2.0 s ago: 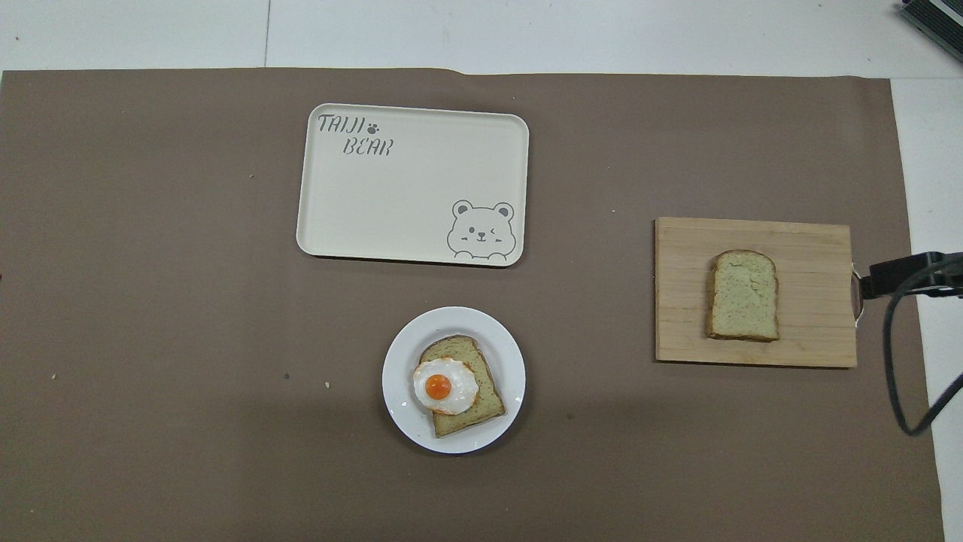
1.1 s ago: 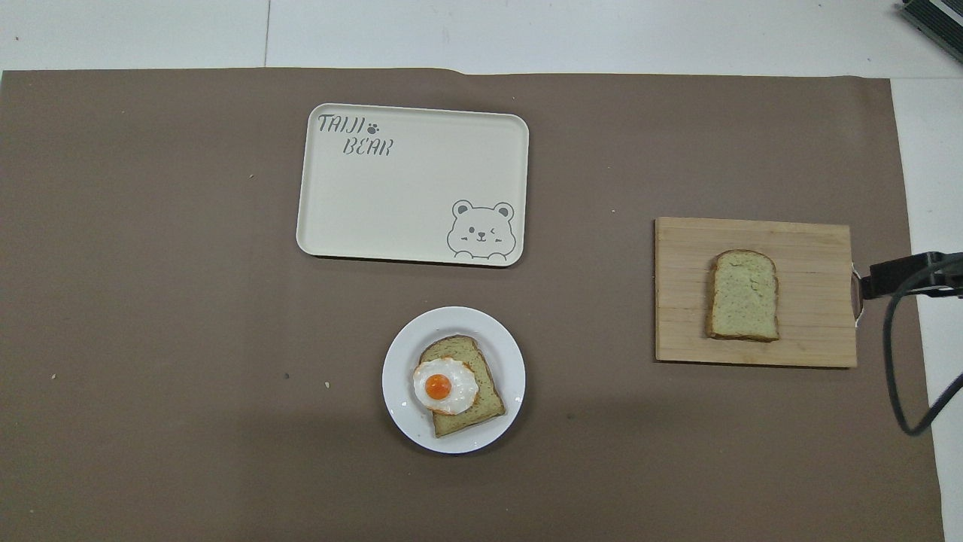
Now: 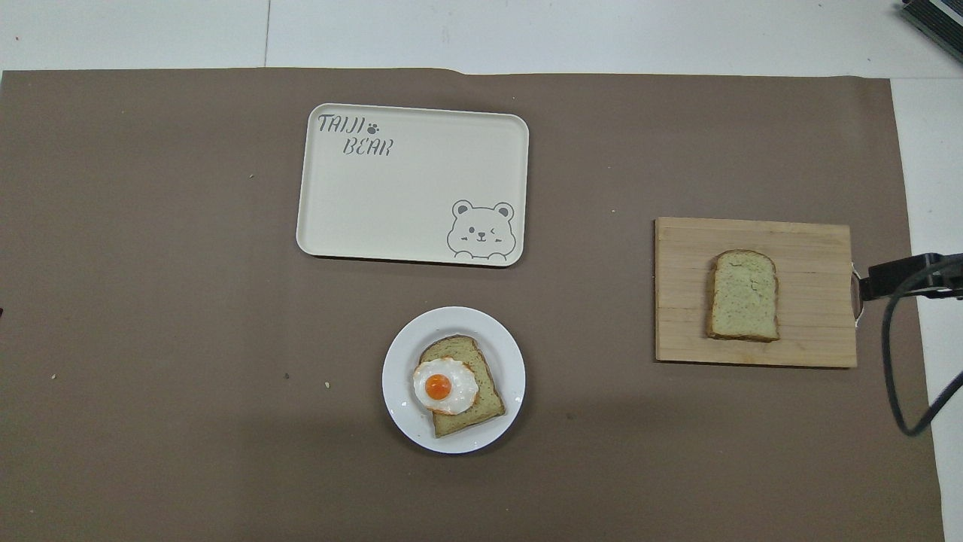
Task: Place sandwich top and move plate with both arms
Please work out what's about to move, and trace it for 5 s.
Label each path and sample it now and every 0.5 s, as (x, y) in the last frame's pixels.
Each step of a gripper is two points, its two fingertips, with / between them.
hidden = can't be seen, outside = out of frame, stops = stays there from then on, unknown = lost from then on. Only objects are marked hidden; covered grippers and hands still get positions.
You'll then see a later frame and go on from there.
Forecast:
robot's left gripper: outside outside outside outside outside outside outside (0, 336)/outside stops
robot's right gripper: (956, 288)/(868, 289) (956, 289)/(867, 290) (955, 290)/(867, 290) (955, 290)/(867, 291) (953, 286)/(865, 287) (953, 286)/(865, 288) (953, 286)/(865, 288) (953, 281)/(865, 282) (924, 258)/(841, 259) (860, 251)/(788, 252) (843, 250)/(780, 251)

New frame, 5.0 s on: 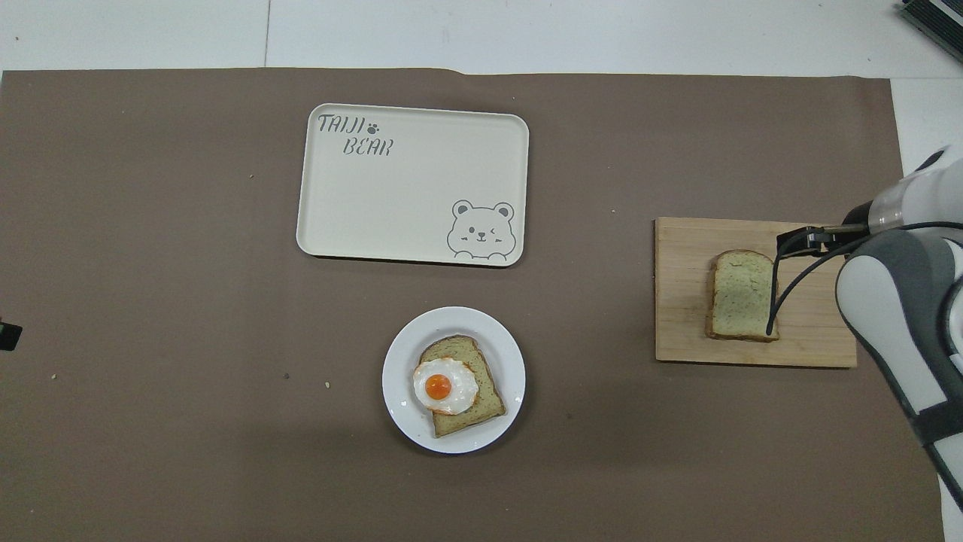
plain bread slice: (743, 295) (743, 295) (743, 295) (743, 295) (743, 295) (743, 295) (741, 293) (742, 292) (748, 299) (732, 309) (638, 319)
robot's right gripper: (844, 252)/(781, 252) (829, 278)/(777, 275) (803, 291)/(756, 290) (794, 297)/(748, 296) (776, 300)/(750, 299) (766, 300)/(758, 299) (761, 296)/(758, 296) (770, 292)/(767, 292) (783, 297)/(780, 297) (761, 304)/(758, 304) (664, 311)/(659, 311)

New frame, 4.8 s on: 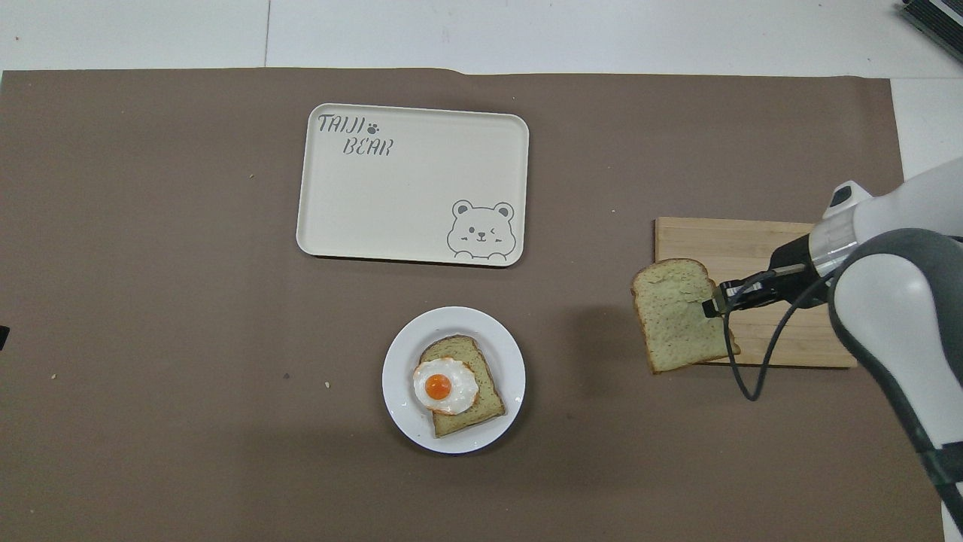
plain bread slice: (682, 315) (587, 324) (534, 344) (484, 356) (451, 364) (444, 377) stops
robot's left gripper: outside outside outside outside outside outside outside outside (32, 343)/outside (144, 355)/(74, 332) (221, 346)/(155, 325)
robot's right gripper: (708, 309)/(704, 310) (622, 317)/(617, 318) (553, 344)/(548, 344) (519, 356)/(515, 356) (476, 363)/(471, 363) (470, 380)/(466, 380) (470, 380)/(466, 380) (494, 368)/(462, 369) (530, 334)/(476, 343) (578, 301)/(522, 309) (631, 293)/(570, 300)

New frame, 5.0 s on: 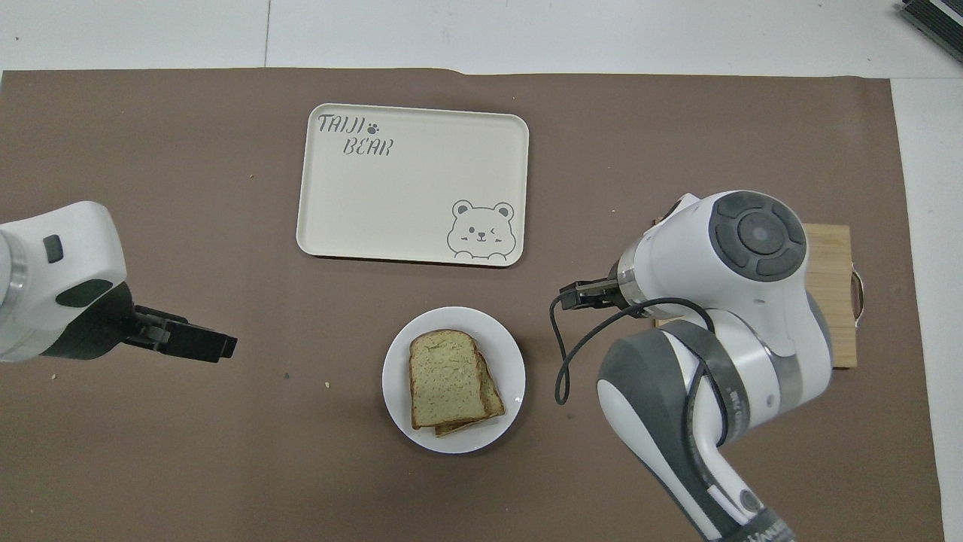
plain bread slice: (447, 379) (447, 379) (447, 379) (447, 379) (447, 379) (447, 379) (449, 380) (457, 382) (455, 381) (411, 329) (369, 245)
round white plate: (453, 379) (453, 379) (453, 379) (453, 379) (453, 379) (453, 379) (455, 380) (463, 382) (459, 380) (414, 329) (372, 248)
egg-topped bread slice: (460, 387) (460, 387) (460, 387) (460, 387) (460, 387) (460, 387) (463, 388) (470, 389) (465, 387) (420, 336) (380, 255)
robot's left gripper: (226, 344)/(162, 324) (302, 337)/(246, 323) (355, 349)/(305, 338) (386, 364)/(346, 355) (398, 361)/(368, 356) (399, 365)/(377, 361) (402, 372)/(386, 370) (408, 380)/(402, 378) (408, 381)/(405, 380) (348, 324)/(347, 324) (306, 228)/(305, 228)
robot's right gripper: (636, 294)/(575, 301) (710, 306)/(644, 306) (796, 303)/(726, 294) (851, 275)/(775, 267) (904, 274)/(820, 266) (950, 275)/(859, 270) (948, 293)/(858, 293) (960, 287)/(871, 292) (960, 286)/(870, 291) (958, 279)/(868, 284) (957, 279)/(868, 284)

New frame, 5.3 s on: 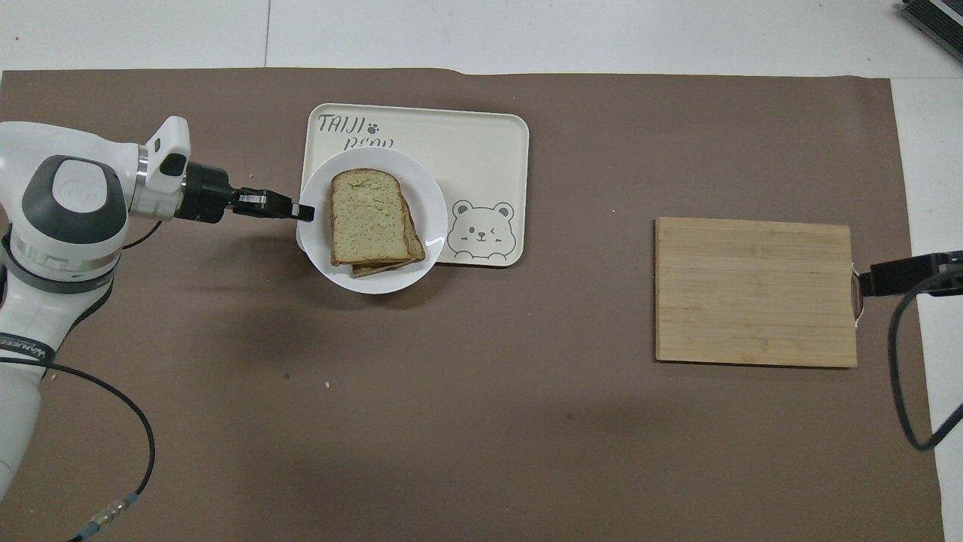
plain bread slice: (369, 217) (375, 190) (394, 176) (412, 184) stops
round white plate: (372, 220) (379, 192) (398, 178) (416, 186) stops
egg-topped bread slice: (379, 227) (387, 200) (406, 185) (423, 193) stops
robot's left gripper: (310, 211)/(309, 211) (306, 182)/(304, 183) (336, 173)/(334, 174) (363, 186)/(362, 187) (357, 188)/(353, 190) (328, 171)/(292, 167) (217, 156)/(158, 135) (93, 173)/(12, 141) outside outside outside

